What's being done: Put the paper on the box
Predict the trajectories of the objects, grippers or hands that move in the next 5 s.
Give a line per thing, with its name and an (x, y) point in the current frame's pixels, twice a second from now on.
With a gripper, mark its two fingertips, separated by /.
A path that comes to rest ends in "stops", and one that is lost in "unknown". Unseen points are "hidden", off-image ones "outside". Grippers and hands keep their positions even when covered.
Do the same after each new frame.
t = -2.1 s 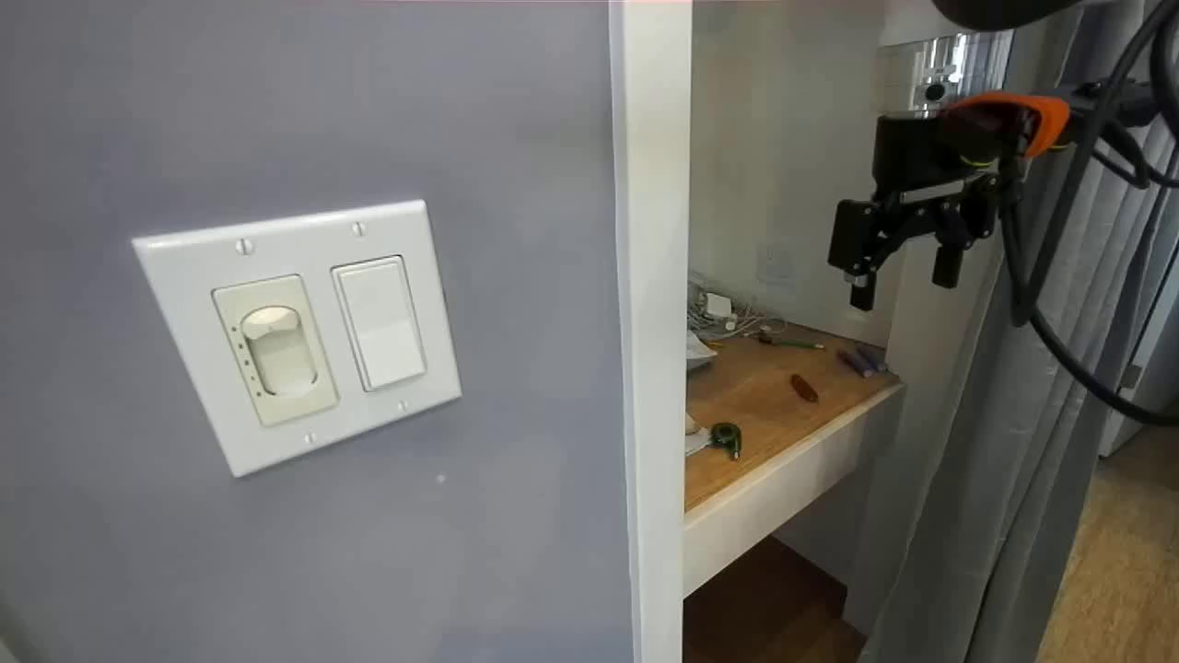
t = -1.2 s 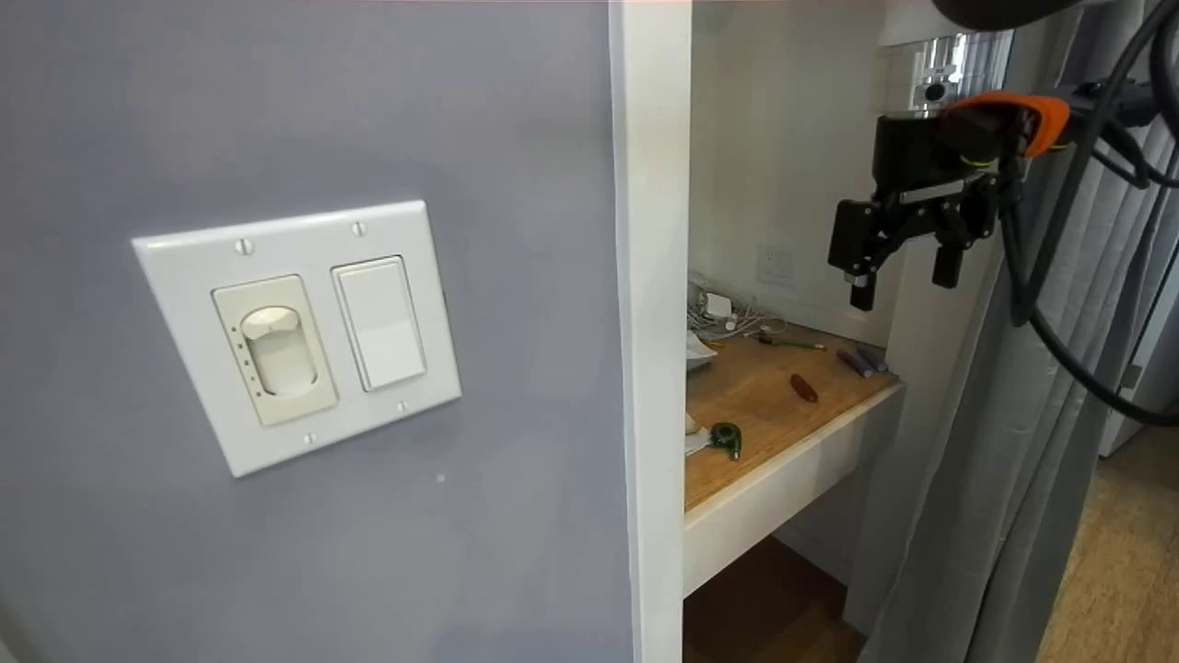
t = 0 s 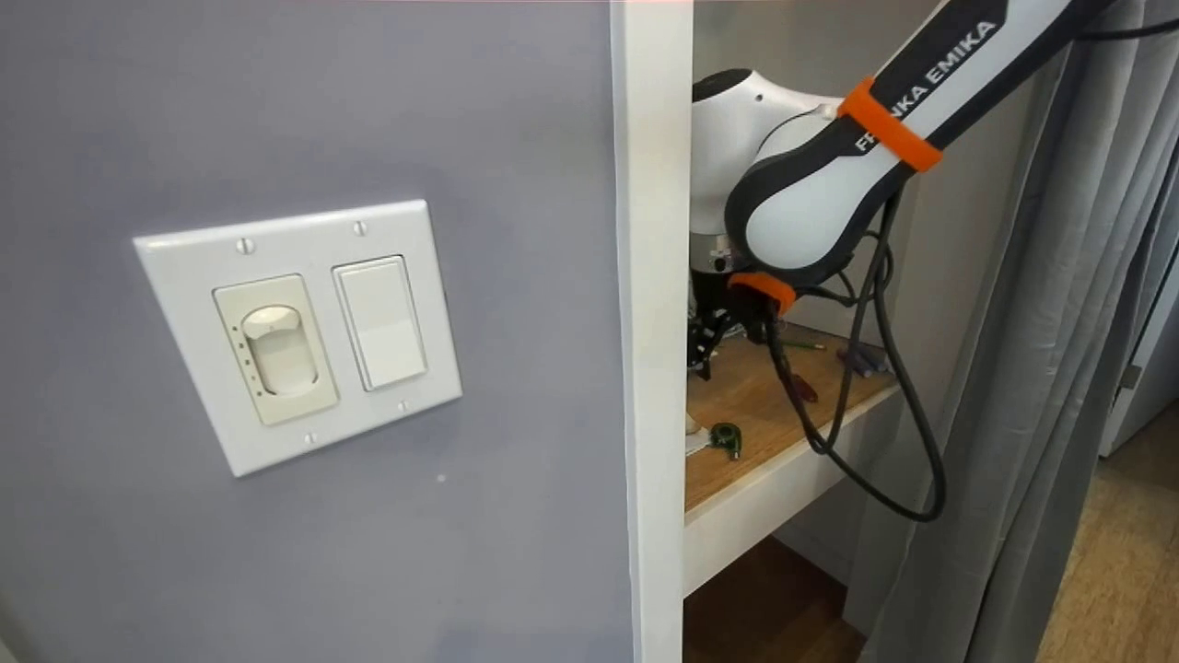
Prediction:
gripper: (752, 339)/(705, 371) (725, 347)/(680, 379) (725, 347)/(681, 379) (704, 364)/(662, 394) (666, 388)/(626, 418) (647, 405)/(608, 435) (648, 416)/(611, 446) (648, 426)/(611, 455) stops

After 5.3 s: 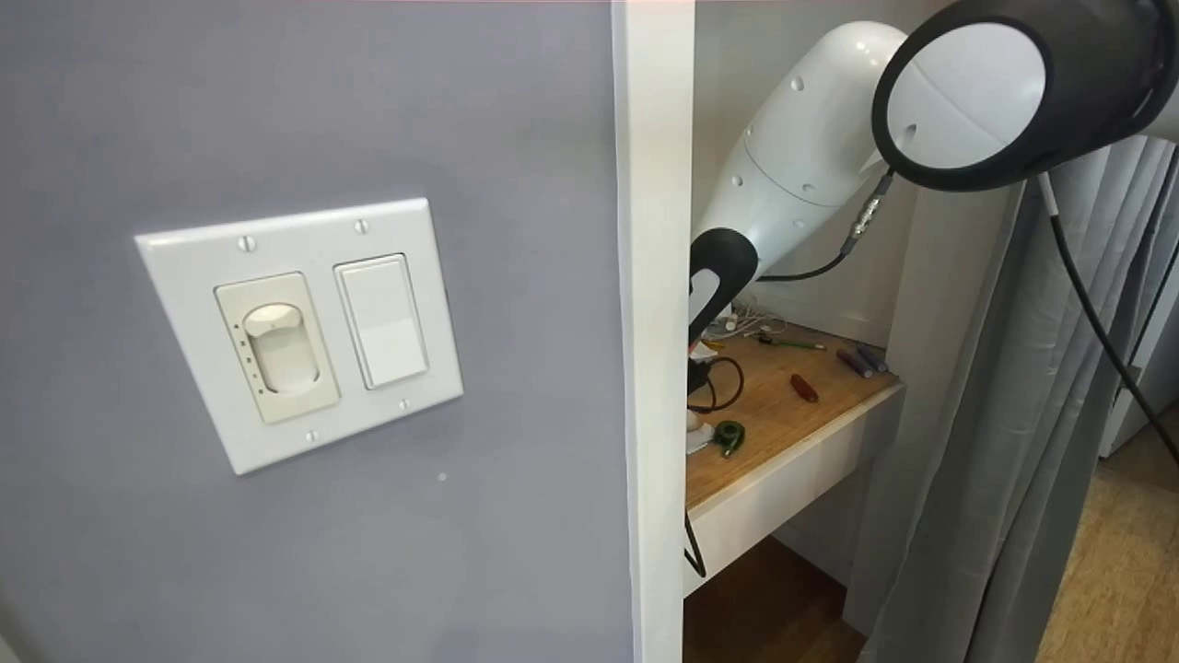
gripper: (652, 431)/(622, 451) (642, 433)/(624, 445) (629, 436)/(627, 438) (634, 422)/(633, 423) (638, 406)/(637, 407) (645, 412)/(643, 413) (646, 408)/(644, 409) (635, 383)/(634, 384) (630, 369)/(629, 370) (629, 368)/(628, 369) (625, 324)/(625, 326)

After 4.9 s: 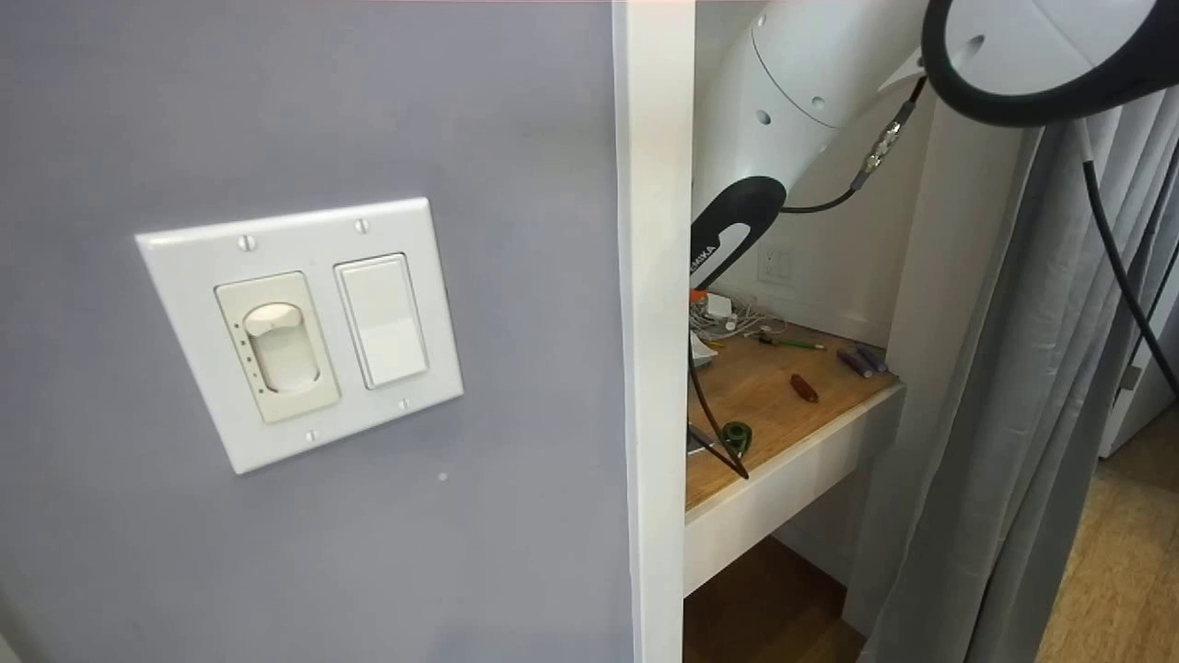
gripper: (626, 337)/(625, 338) (614, 294)/(613, 296) (574, 264)/(574, 265) (532, 269)/(532, 271) (527, 270)/(527, 271) (518, 275)/(518, 276) (501, 277)/(501, 278) (498, 294)/(498, 295) (495, 285)/(496, 306) (489, 261)/(488, 307) (499, 259)/(490, 306)

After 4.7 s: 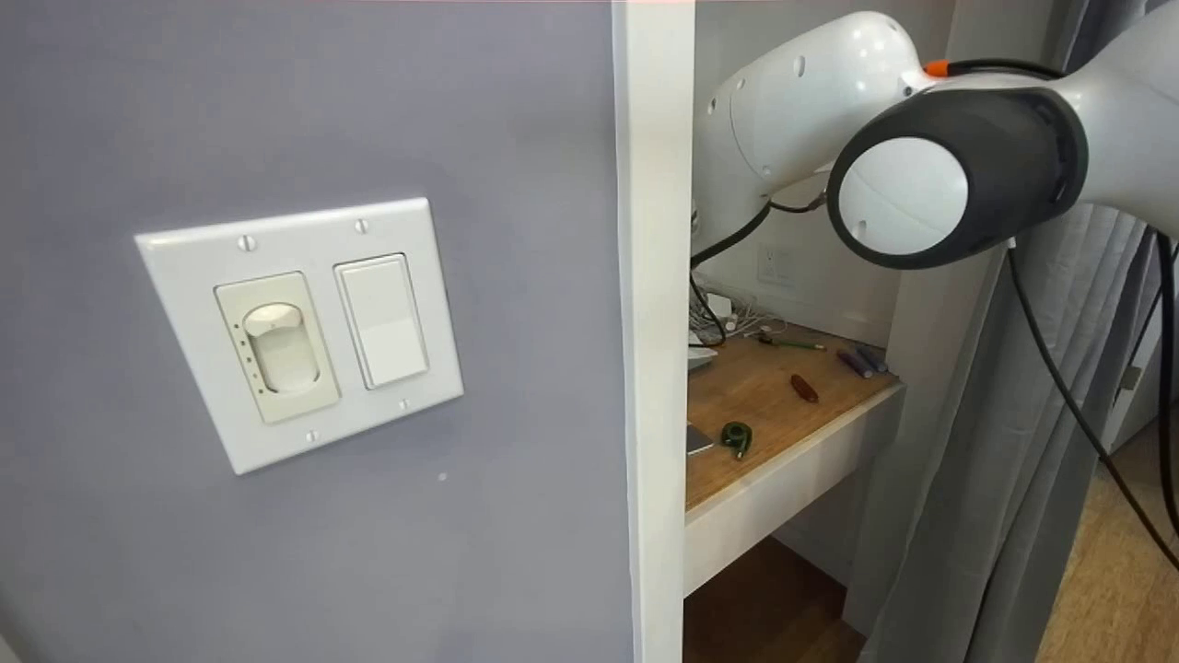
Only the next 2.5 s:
gripper: (490, 260)/(485, 308) (509, 255)/(497, 301) (546, 235)/(529, 280) (608, 241)/(589, 286) (666, 277)/(637, 312) (694, 315)/(661, 343)

